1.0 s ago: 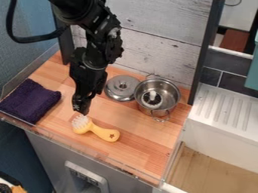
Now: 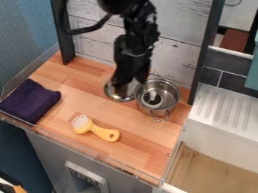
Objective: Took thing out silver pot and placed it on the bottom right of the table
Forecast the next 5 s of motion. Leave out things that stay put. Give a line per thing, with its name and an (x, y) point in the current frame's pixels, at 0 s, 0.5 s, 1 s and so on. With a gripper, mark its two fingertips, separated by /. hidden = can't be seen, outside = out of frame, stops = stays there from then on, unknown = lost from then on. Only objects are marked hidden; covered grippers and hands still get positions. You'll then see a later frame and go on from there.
black and white toy mushroom: (152, 100) (152, 100) (152, 100) (152, 100) (154, 98) (159, 96) (160, 104) (159, 126) (144, 149) (142, 156) (141, 156)
black robot gripper: (119, 94)/(142, 83) (140, 98)/(161, 86) (144, 102)/(165, 93) (148, 101)/(158, 98) (151, 99)/(159, 98) (156, 98)/(164, 97) (156, 106)/(164, 105) (155, 128)/(164, 126) (140, 152)/(149, 149) (138, 158)/(148, 153) (134, 157)/(152, 144)

